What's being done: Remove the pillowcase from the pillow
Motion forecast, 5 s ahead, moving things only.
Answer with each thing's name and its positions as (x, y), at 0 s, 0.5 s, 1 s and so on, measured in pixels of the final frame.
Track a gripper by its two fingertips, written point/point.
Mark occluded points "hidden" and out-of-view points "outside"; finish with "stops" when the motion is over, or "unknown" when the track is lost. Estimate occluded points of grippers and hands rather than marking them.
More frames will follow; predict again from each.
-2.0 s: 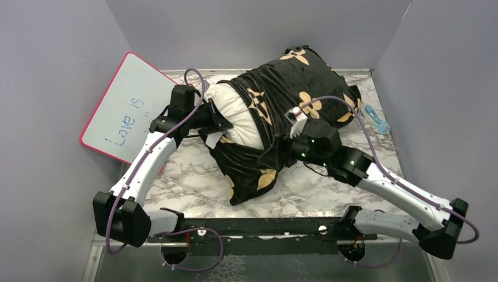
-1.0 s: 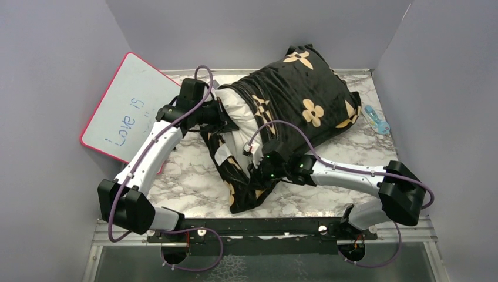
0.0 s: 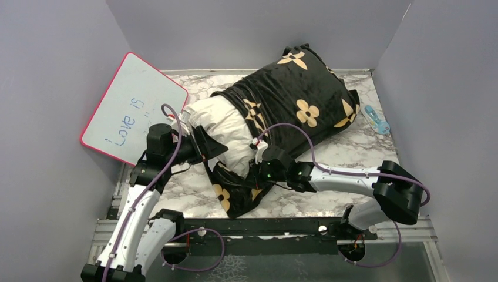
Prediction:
white pillow: (275, 111) (275, 111) (280, 108) (282, 106) (279, 106) (274, 109) (270, 116) (267, 122) (266, 121) (264, 121) (261, 123)
robot's left gripper: (215, 152)/(228, 147) (234, 153)/(241, 151) (244, 134)/(244, 134) (239, 124)/(239, 124) (236, 117)/(236, 117) (224, 110)/(232, 102) (196, 148)/(213, 139) (216, 170)/(227, 160) (238, 169)/(241, 167) (232, 158)/(232, 158) (227, 164)/(227, 164)
robot's right gripper: (243, 184)/(243, 184) (244, 184)/(245, 184) (244, 184)/(244, 184) (246, 185)/(246, 185) (246, 182)/(246, 182) (247, 184)/(247, 184) (249, 194)/(255, 189) (270, 175)/(286, 171) (275, 176)/(281, 177) (290, 159)/(292, 159) (288, 154)/(299, 159)

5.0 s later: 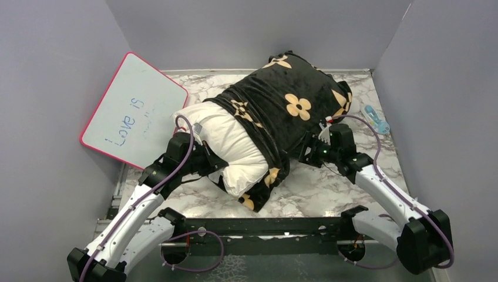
white pillow: (261, 123) (261, 124) (259, 124) (257, 125) (257, 126) (256, 128) (256, 131) (260, 146) (265, 153) (268, 156) (269, 158)
black pillowcase with tan flowers: (280, 117) (280, 117) (278, 117) (275, 118) (274, 118) (273, 118) (274, 121) (281, 133) (287, 145) (293, 149) (294, 150)
robot's left gripper: (227, 164)/(227, 164) (227, 165)/(227, 165) (223, 165)/(223, 165) (223, 167)/(223, 167) (224, 166)/(224, 166) (224, 172)/(224, 172) (220, 179)/(229, 176) (198, 160)/(217, 153) (203, 131)/(223, 126) (216, 138)/(216, 138) (218, 141)/(218, 141)
robot's right gripper: (287, 154)/(298, 159) (292, 143)/(292, 143) (315, 129)/(318, 133) (293, 163)/(298, 170) (293, 143)/(293, 143) (311, 124)/(319, 127) (273, 68)/(291, 68) (296, 106)/(296, 106) (314, 138)/(314, 138) (301, 122)/(315, 122) (257, 95)/(270, 90)

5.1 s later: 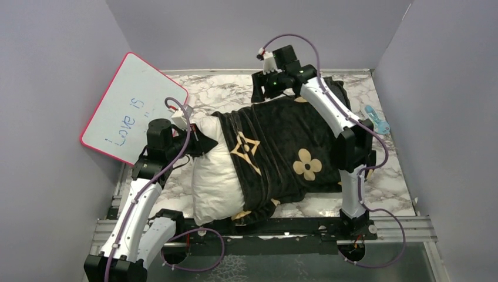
black pillowcase with tan flowers: (293, 151) (291, 152) (289, 150) (295, 151) (300, 153) (304, 155) (304, 158) (304, 158) (308, 151) (303, 151) (298, 151)
robot's left gripper: (218, 142)/(218, 142) (210, 145)/(210, 145) (211, 146)/(211, 146) (176, 129)/(198, 122) (199, 143)/(213, 134) (215, 124)/(215, 124) (217, 133)/(217, 133) (216, 134)/(216, 134) (205, 129)/(205, 129) (206, 131)/(206, 131) (208, 132)/(208, 132)
robot's right gripper: (251, 102)/(261, 98) (294, 85)/(294, 85) (269, 88)/(281, 85) (261, 120)/(272, 114) (263, 122)/(274, 117) (269, 112)/(283, 105) (269, 109)/(279, 102) (279, 109)/(279, 109) (304, 98)/(304, 98) (286, 93)/(299, 90) (250, 117)/(256, 112)

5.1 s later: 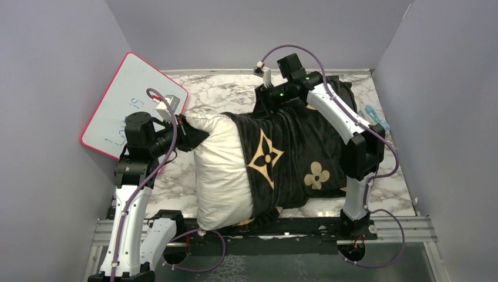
white pillow: (273, 162) (273, 156) (272, 153) (271, 152) (267, 151) (265, 153) (265, 151) (264, 148) (263, 144) (260, 141) (256, 137)
black pillowcase with tan flowers: (297, 151) (307, 148) (310, 147) (311, 146) (303, 143) (301, 144) (298, 141) (297, 140) (295, 138) (292, 132) (287, 126)
robot's left gripper: (208, 133)/(208, 133) (204, 128)/(204, 128) (202, 127)/(202, 127) (199, 124)/(199, 124) (197, 126)/(197, 126) (197, 127)/(197, 127) (191, 129)/(191, 129) (190, 126)/(190, 126) (182, 124)/(200, 114) (181, 156)/(198, 145) (211, 163)/(211, 163)
robot's right gripper: (251, 119)/(255, 116) (275, 103)/(275, 103) (288, 101)/(288, 101) (296, 100)/(298, 100) (309, 100)/(323, 100) (288, 134)/(292, 133) (318, 119)/(318, 119) (301, 148)/(314, 146) (290, 170)/(299, 176) (285, 157)/(293, 165) (284, 154)/(294, 159)

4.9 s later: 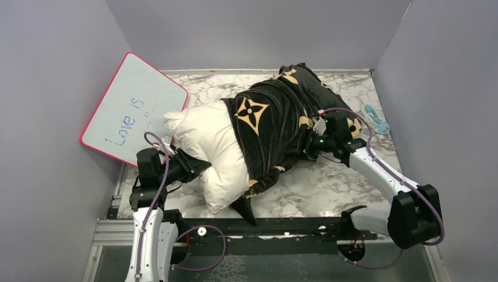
white pillow: (257, 138) (254, 135) (252, 133) (251, 131) (251, 131) (251, 132) (254, 127) stops
black pillowcase with tan flowers: (287, 126) (284, 126) (282, 125) (281, 125) (282, 125) (281, 125) (283, 114) (281, 116) (282, 114) (284, 107) (284, 107)
robot's left gripper: (209, 165)/(211, 163) (208, 153)/(208, 153) (206, 153)/(206, 153) (195, 151)/(195, 151) (195, 151)/(195, 151) (196, 152)/(196, 152) stops
robot's right gripper: (282, 151)/(292, 157) (289, 172)/(295, 178) (284, 162)/(284, 162) (297, 142)/(301, 144) (284, 164)/(288, 171) (280, 154)/(280, 154) (315, 140)/(315, 140) (295, 154)/(301, 159) (268, 164)/(270, 165) (307, 135)/(307, 135) (290, 157)/(297, 160)

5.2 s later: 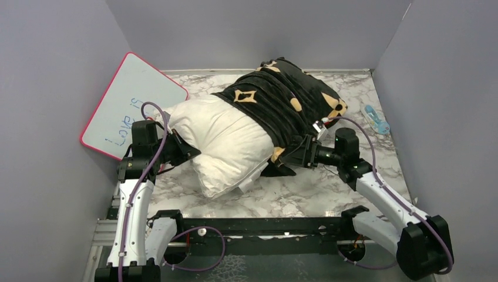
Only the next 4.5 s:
white pillow: (251, 126) (251, 126) (251, 127) (247, 131) (245, 137) (248, 148) (248, 150) (249, 151) (249, 153) (248, 155)
black pillowcase with tan flowers: (284, 107) (284, 107) (282, 107) (283, 112) (287, 126) (298, 155) (298, 158) (298, 161) stops
robot's left gripper: (199, 151)/(199, 151) (198, 149)/(198, 149) (198, 152)/(198, 152) (198, 156)/(198, 156) (195, 158)/(196, 158) (175, 137)/(196, 129) (187, 111)/(207, 106) (212, 79)/(233, 80) (231, 108)/(243, 110) (224, 116)/(231, 118)
robot's right gripper: (282, 160)/(288, 162) (293, 141)/(293, 141) (307, 127)/(321, 130) (298, 78)/(317, 81) (318, 113)/(318, 113) (325, 153)/(330, 155) (309, 110)/(321, 113) (295, 149)/(300, 149) stops

